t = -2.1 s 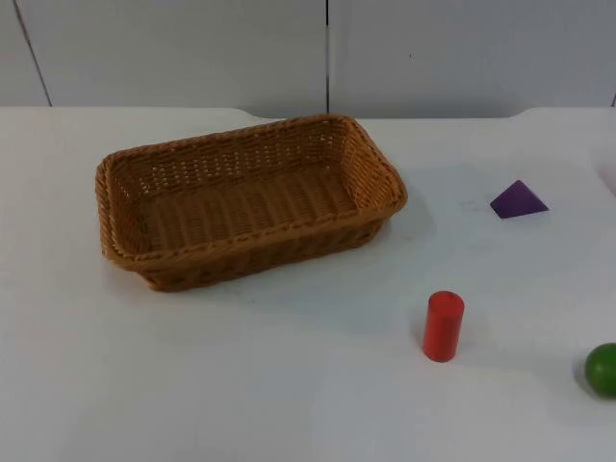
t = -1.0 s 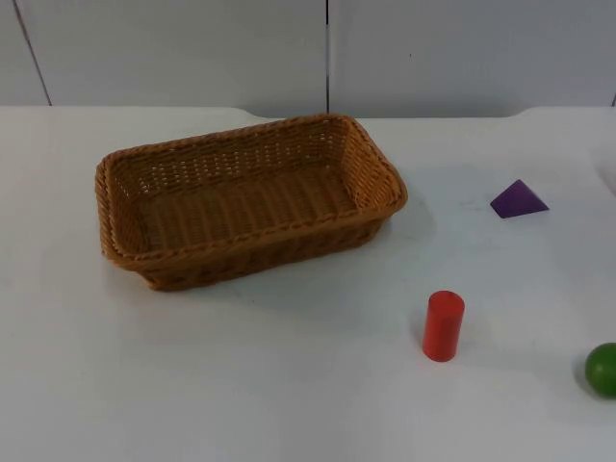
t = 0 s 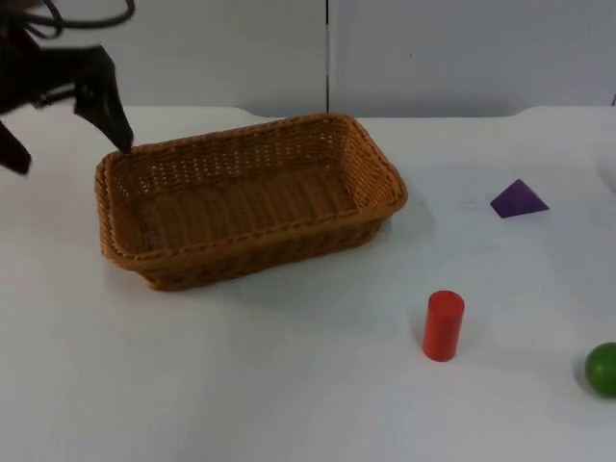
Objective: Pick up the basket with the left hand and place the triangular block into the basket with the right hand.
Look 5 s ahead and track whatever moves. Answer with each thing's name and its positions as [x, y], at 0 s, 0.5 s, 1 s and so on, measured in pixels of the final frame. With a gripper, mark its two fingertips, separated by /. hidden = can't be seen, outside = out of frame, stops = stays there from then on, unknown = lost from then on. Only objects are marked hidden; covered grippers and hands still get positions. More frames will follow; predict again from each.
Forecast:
brown wicker basket: [250, 200] [250, 200] [257, 198] [246, 231] [220, 287] [200, 333] [200, 336] stops
purple triangular block: [519, 200] [519, 200] [519, 200] [519, 200] [519, 200] [519, 200] [519, 200] [519, 200] [519, 200] [519, 200] [515, 173]
left gripper: [127, 150]/[25, 171] [162, 221]/[82, 245] [163, 246]/[121, 258] outside outside outside outside outside outside outside outside
right gripper: outside outside outside outside outside outside outside [510, 150]/[583, 106] [488, 175]/[504, 123] [512, 199]/[519, 162] [523, 188]/[526, 160]

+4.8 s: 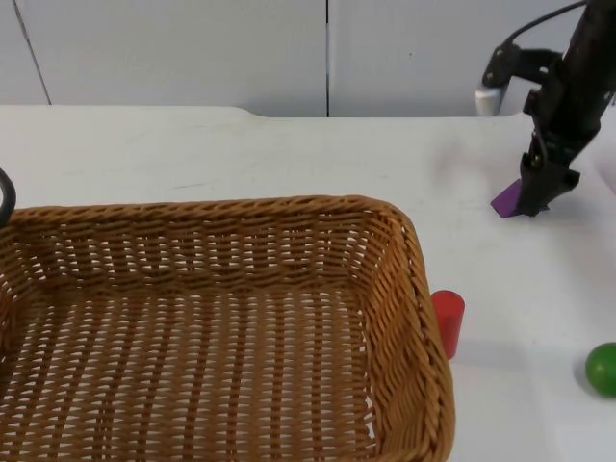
brown wicker basket: [205, 340] [199, 334] [193, 329] [192, 329] [192, 329] [192, 331] [197, 310] [226, 259] [269, 198] [287, 177] [288, 181]
purple triangular block: [519, 200] [510, 132] [500, 64] [423, 43] [330, 198] [299, 320] [290, 339] [311, 279] [342, 213] [355, 189] [355, 193]
left gripper: outside outside outside outside outside outside [3, 354]/[0, 364] [58, 314]/[51, 322] [150, 246]/[135, 253] [169, 180]/[135, 188] [139, 114]/[79, 126]
right gripper: [526, 214]/[528, 186] [519, 149]/[522, 121] [511, 84]/[515, 57] [428, 64]/[433, 34] [346, 233]/[356, 191] [293, 319]/[334, 294] outside outside outside outside outside

